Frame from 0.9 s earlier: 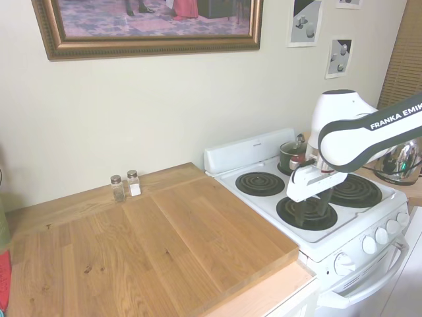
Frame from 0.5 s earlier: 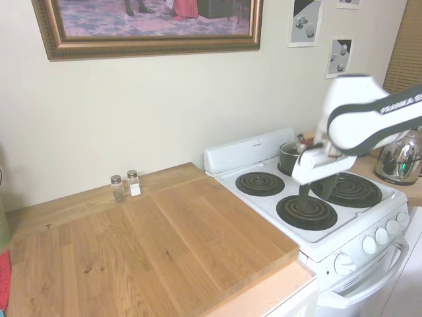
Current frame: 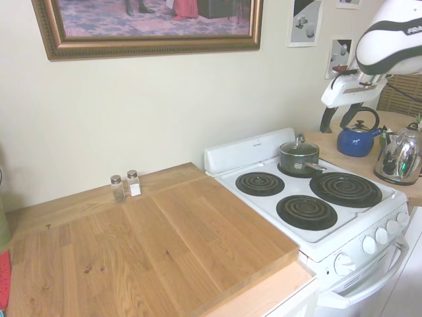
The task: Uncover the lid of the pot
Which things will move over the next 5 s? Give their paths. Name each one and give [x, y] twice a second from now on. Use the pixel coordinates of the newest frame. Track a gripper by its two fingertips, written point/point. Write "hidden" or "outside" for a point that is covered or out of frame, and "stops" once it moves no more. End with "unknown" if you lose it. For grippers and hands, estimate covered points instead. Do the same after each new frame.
glass pot lid: [299, 147] [299, 147] [299, 147] [299, 147] [299, 147] [299, 147] [288, 139] [256, 151] [239, 200] [236, 217] [238, 217]
robot gripper: [322, 132]/[342, 127] [307, 123]/[325, 122] [294, 128]/[313, 129] [292, 134]/[307, 136] [295, 139]/[303, 140] [296, 140]/[301, 141] [286, 131]/[290, 131] [254, 141]/[258, 140] [239, 189]/[243, 186] [236, 206]/[240, 203] [241, 208]/[245, 205]

